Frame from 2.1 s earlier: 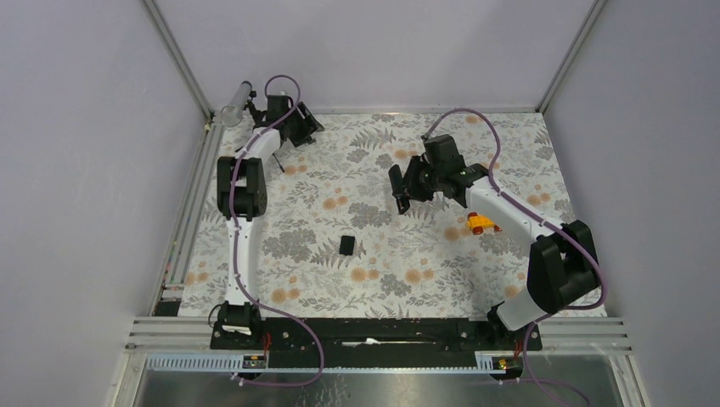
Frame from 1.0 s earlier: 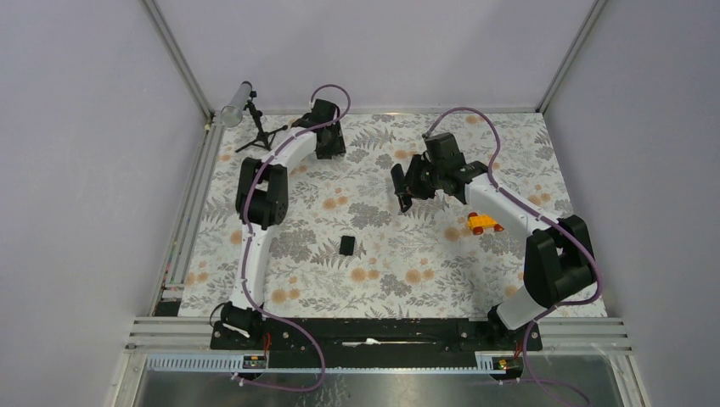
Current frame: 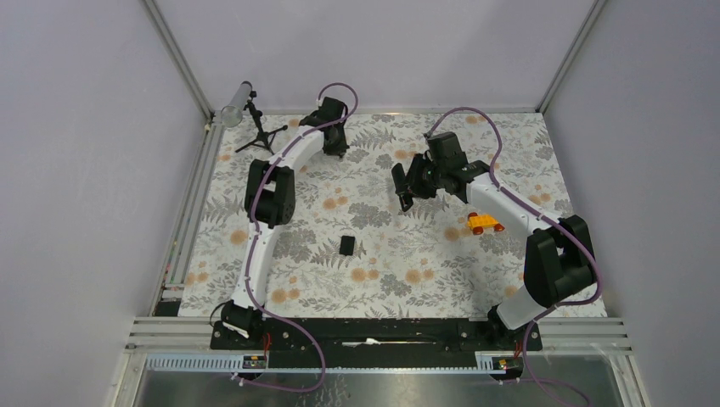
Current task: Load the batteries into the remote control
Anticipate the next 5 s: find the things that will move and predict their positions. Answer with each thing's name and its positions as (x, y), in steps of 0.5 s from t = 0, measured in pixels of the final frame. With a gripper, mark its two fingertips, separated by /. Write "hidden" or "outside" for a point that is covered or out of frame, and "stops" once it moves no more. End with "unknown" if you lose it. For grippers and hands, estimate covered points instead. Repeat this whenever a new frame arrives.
black remote control: (403, 187) (408, 193) (419, 209) (416, 202) (406, 181) (398, 166) (394, 165) (392, 165) (387, 165) (355, 160) (321, 170)
robot's left gripper: (341, 154)/(342, 153) (353, 193)/(354, 193) (380, 239)/(381, 239) (373, 234)/(393, 235) (346, 171)/(374, 165) (377, 167)/(392, 157) (389, 160)/(393, 153) (393, 157)/(394, 157) (391, 157)/(392, 156) (350, 149)/(351, 148) (319, 163)/(320, 162)
robot's right gripper: (398, 191)/(401, 193) (404, 194)/(406, 195) (416, 213)/(418, 215) (418, 215)/(421, 216) (403, 187)/(405, 189) (393, 170)/(393, 172) (389, 167)/(389, 169) (387, 171)/(387, 172) (385, 170)/(387, 182) (388, 192)/(403, 199) (381, 247)/(393, 246)

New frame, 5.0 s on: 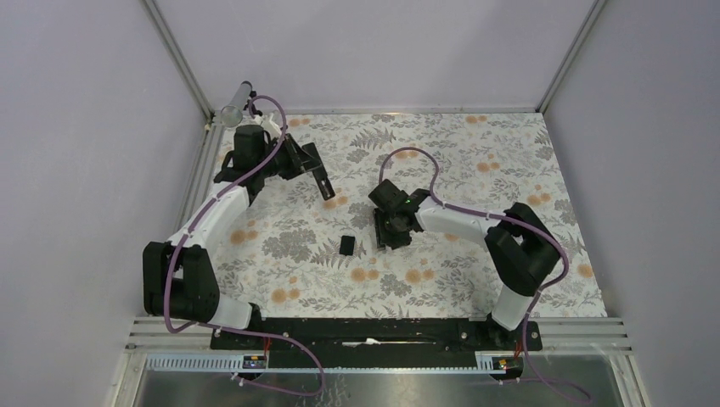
black remote control: (318, 171) (319, 180) (321, 185) (353, 204) (367, 210) stops
small battery: (384, 244) (384, 244) hidden hidden hidden (376, 227) (375, 226) (375, 225) stops
robot's left gripper: (318, 164)/(320, 163) (319, 172)/(320, 171) (320, 178)/(321, 177) (355, 198)/(356, 198) (370, 196)/(371, 196) (370, 204)/(370, 203) (369, 204)/(370, 203) (370, 202)/(371, 201) stops
robot's right gripper: (380, 248)/(392, 247) (383, 246)/(389, 246) (390, 245)/(390, 245) (383, 229)/(383, 229) (375, 226)/(376, 226) (379, 228)/(380, 228) (378, 230)/(379, 230) (376, 228)/(379, 227) stops

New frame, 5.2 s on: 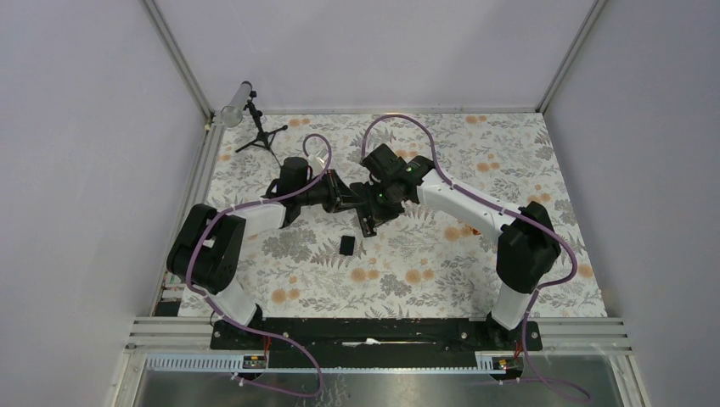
black remote control: (363, 209) (362, 210) (361, 210) (361, 207) (362, 197) (363, 176) (360, 161) (356, 157) stops
small battery: (369, 225) (367, 226) (367, 226) (367, 222) (370, 213) (372, 191) (370, 174) stops
robot's left gripper: (364, 202)/(365, 201) (363, 204)/(364, 203) (363, 203)/(364, 202) (363, 201)/(364, 200) (362, 194)/(363, 192) (361, 164)/(361, 162) (357, 153)/(357, 151) (355, 152)/(354, 150) stops
robot's right gripper: (374, 224)/(375, 224) (370, 229)/(371, 229) (372, 230)/(374, 230) (370, 227)/(376, 226) (360, 210)/(383, 211) (371, 191)/(395, 201) (371, 174)/(385, 188) (372, 164)/(379, 174) (372, 165)/(376, 171) (371, 167)/(373, 170) (369, 171)/(372, 175)

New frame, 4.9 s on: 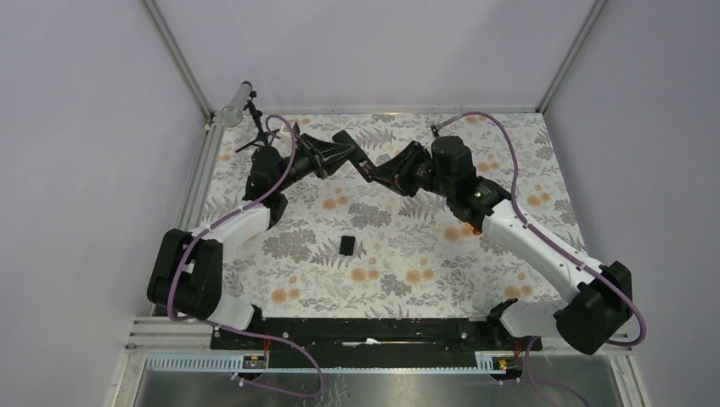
black remote control: (356, 156) (356, 154) (313, 172) (287, 188) (282, 195) (278, 197) (266, 199) (254, 201) stops
small battery: (367, 170) (366, 171) (324, 189) (297, 206) (291, 213) (288, 215) (277, 216) (266, 217) stops
robot's left gripper: (355, 149)/(354, 147) (354, 146)/(354, 144) (315, 171)/(317, 170) (282, 182)/(284, 182) (281, 188)/(283, 187) (275, 190)/(278, 189) (260, 192)/(262, 191) (250, 194)/(252, 193) stops
robot's right gripper: (371, 172)/(375, 176) (368, 171)/(387, 186) (358, 219)/(386, 221) (348, 244)/(365, 241) (343, 241)/(350, 233) (348, 236)/(352, 232) (340, 237)/(346, 231) (341, 244)/(345, 239) stops

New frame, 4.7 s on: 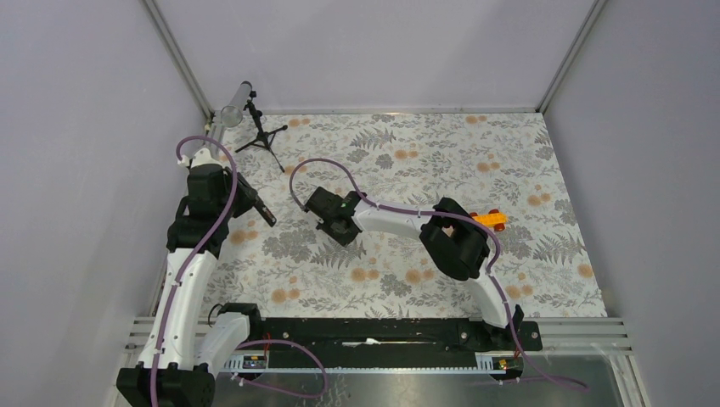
black remote control: (254, 199) (255, 199) (255, 199) (247, 199) (247, 199) (250, 198) (259, 193) (302, 181) (323, 174) stops
small battery: (267, 214) (267, 214) (268, 214) (261, 213) (260, 212) (264, 212) (272, 208) (314, 198) hidden hidden hidden
black battery cover: (343, 237) (341, 244) (340, 244) (340, 244) (340, 244) (340, 239) (341, 222) (341, 195) (340, 189) stops
robot's left gripper: (251, 193)/(253, 191) (250, 193)/(253, 191) (252, 193)/(254, 191) (243, 193)/(245, 191) (242, 193)/(244, 191) (244, 193)/(246, 191) (252, 187)/(254, 186) (299, 173)/(300, 173) (325, 165)/(325, 165) stops
robot's right gripper: (347, 239)/(347, 239) (337, 243)/(337, 243) (344, 236)/(345, 236) (340, 257)/(343, 250) (345, 256)/(347, 244) (344, 246)/(344, 245) (346, 237)/(347, 236) (344, 207)/(345, 207) (342, 201)/(342, 202) stops

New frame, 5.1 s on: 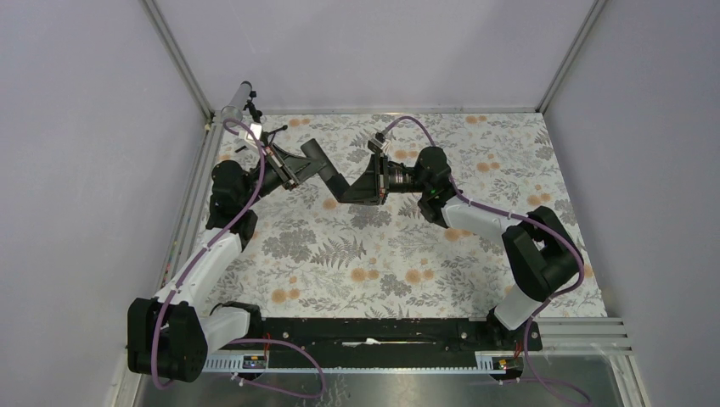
black remote control: (326, 171) (326, 173) (325, 174) (324, 175) (324, 176) (324, 176) (324, 174) (325, 172) (327, 166) (325, 158) (322, 154)
black battery cover: (338, 188) (338, 190) (337, 190) (337, 191) (336, 191) (336, 192) (337, 190) (339, 186) (342, 177) (341, 167) (339, 162)
robot's left gripper: (325, 162)/(325, 161) (325, 164)/(326, 163) (324, 165)/(325, 164) (323, 165)/(324, 164) (323, 167)/(323, 166) (323, 169)/(323, 167) (323, 166)/(323, 164) (324, 165)/(324, 163) (325, 160)/(325, 158) (322, 153)/(321, 150) (319, 149)/(318, 147)
robot's right gripper: (339, 198)/(339, 198) (339, 201)/(339, 202) (339, 203)/(340, 206) (338, 200)/(339, 204) (337, 197)/(339, 205) (337, 196)/(340, 204) (334, 189)/(337, 198) (333, 181)/(335, 187) (330, 168)/(332, 172) (326, 158)/(327, 161) (321, 150)/(323, 153)

